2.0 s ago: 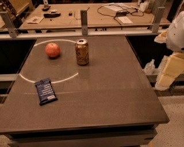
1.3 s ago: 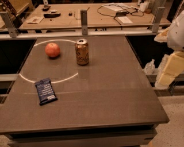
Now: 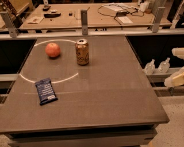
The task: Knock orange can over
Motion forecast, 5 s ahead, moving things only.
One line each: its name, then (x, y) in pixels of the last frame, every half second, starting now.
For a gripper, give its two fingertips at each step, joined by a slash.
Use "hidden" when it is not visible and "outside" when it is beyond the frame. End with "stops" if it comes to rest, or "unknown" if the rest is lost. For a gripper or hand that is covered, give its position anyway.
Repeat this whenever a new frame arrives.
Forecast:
robot gripper: (166, 83)/(173, 52) (159, 77)/(166, 46) (150, 74)/(158, 45) (141, 71)/(150, 44) (127, 69)/(139, 41) (115, 68)/(125, 41) (104, 66)/(112, 40) (97, 67)/(104, 41) (93, 67)/(99, 41) (86, 66)/(92, 42) (80, 66)/(84, 42)

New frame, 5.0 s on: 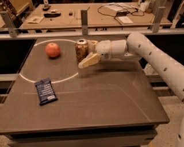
orange soda can: (82, 52) (81, 53) (80, 51) (81, 45) (83, 38) (86, 35) (88, 34) (90, 36) (89, 38) (92, 42) (93, 49)
robot gripper: (80, 66)/(84, 42) (73, 62)/(77, 46) (72, 57)/(75, 45) (74, 52)/(76, 40) (76, 46)/(78, 32) (79, 45)/(78, 30) (83, 47)/(79, 28) (87, 50)/(80, 30) (87, 51)/(80, 31) (92, 53)/(81, 37) (96, 58)/(82, 45)

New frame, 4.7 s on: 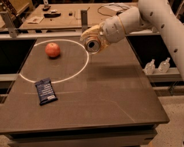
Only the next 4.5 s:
orange soda can: (93, 43) (94, 51) (95, 59) (95, 66) (95, 70) (95, 71) (95, 72) (94, 73) (99, 75) (105, 75)
robot gripper: (94, 54)/(81, 39) (97, 61)/(82, 48) (99, 68)/(83, 58) (101, 74)/(84, 67) (102, 77)/(85, 71) (103, 78)/(85, 72) (104, 78)/(85, 73) (106, 79)/(80, 71) (111, 79)/(77, 64) (115, 78)/(79, 56)

